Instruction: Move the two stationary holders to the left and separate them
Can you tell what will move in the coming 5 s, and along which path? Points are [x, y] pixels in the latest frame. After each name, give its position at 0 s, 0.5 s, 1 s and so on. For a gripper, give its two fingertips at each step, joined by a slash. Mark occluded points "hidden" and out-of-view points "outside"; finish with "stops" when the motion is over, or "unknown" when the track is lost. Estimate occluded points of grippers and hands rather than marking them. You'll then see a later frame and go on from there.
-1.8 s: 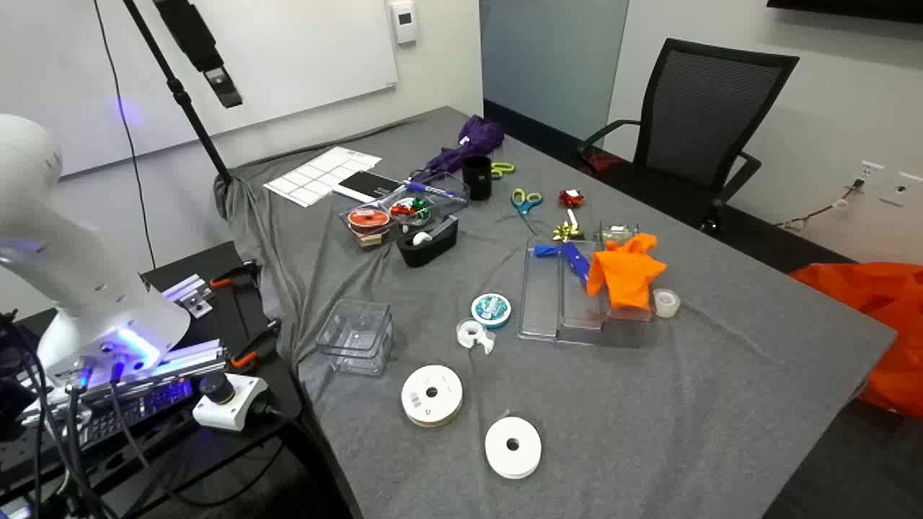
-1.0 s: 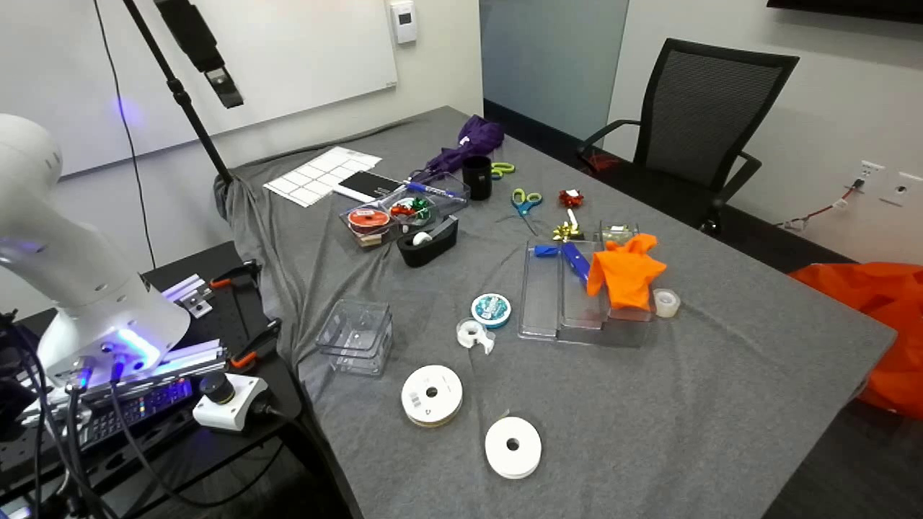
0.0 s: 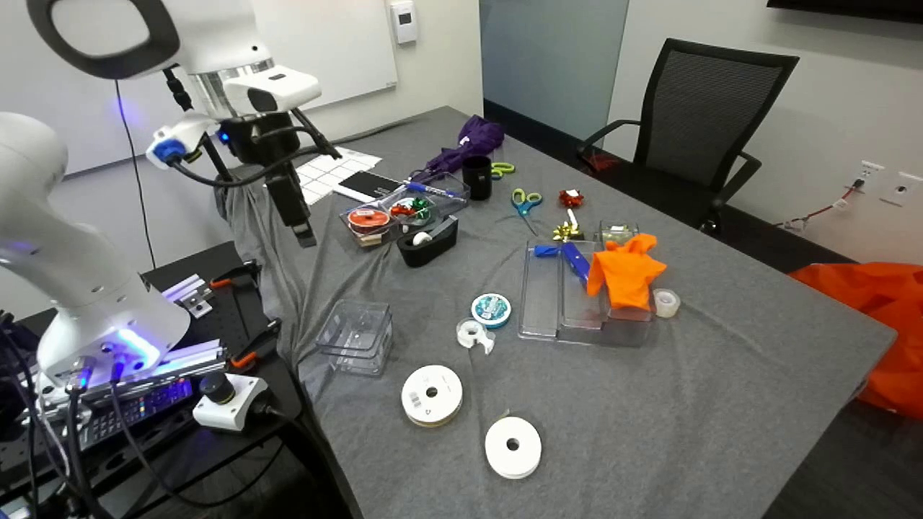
clear plastic stationery holder: [355, 334] [355, 334] [355, 334] [355, 334] [355, 334] [355, 334] [346, 317] [329, 283] [312, 250] [302, 207] [300, 193]
clear plastic stationery holder: [359, 346] [359, 346] [359, 346] [359, 346] [359, 346] [359, 346] [350, 328] [334, 295] [317, 263] [308, 220] [306, 206]
gripper: [310, 240]/[303, 216] [321, 258]/[314, 235] [317, 275]/[317, 240] [310, 322]/[321, 279] [316, 356]/[334, 311] [338, 366]/[359, 323] [360, 372]/[372, 344] [371, 356]/[373, 351] [346, 292]/[346, 290] [328, 221]/[327, 219] [328, 216]/[327, 214]

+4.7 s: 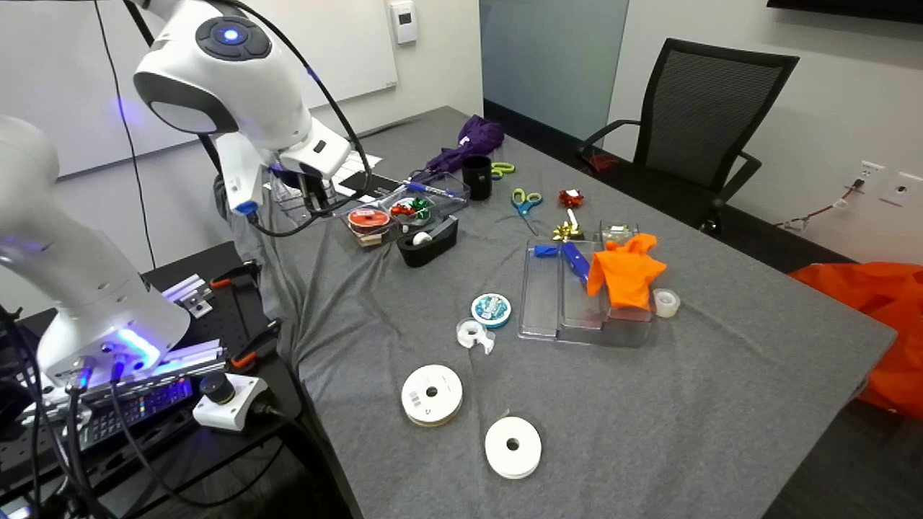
clear plastic stationery holder: [298, 186] [302, 200] [306, 214] [311, 226] [320, 234] [323, 236] [324, 236] [325, 236] [325, 236] [325, 235] [317, 220]
clear plastic stationery holder: [304, 199] [307, 212] [311, 225] [315, 236] [325, 242] stops
gripper: [327, 215]/[326, 213] [332, 215]/[331, 213] [328, 230]/[327, 228] [328, 250]/[327, 249] [342, 253]/[341, 252] [347, 259]/[338, 248] [354, 254]/[338, 237] [353, 243]/[337, 227] [348, 237]/[342, 231] [347, 234]/[346, 233] [343, 219]/[342, 219]

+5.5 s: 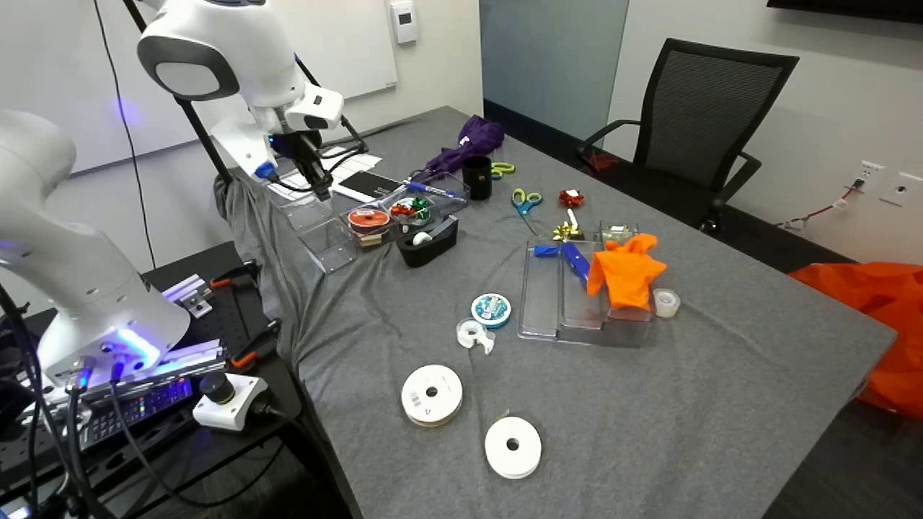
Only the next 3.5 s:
clear plastic stationery holder: [306, 203] [313, 239] [327, 261] [333, 258] [345, 262] [355, 279] [364, 292] [366, 295]
gripper: [325, 198]/[324, 197] [336, 234]/[335, 233] [350, 259]/[349, 258] [352, 257]/[351, 256] [368, 259]/[367, 258] [376, 280]/[375, 279] [384, 290]/[382, 287] [389, 300]/[377, 281]

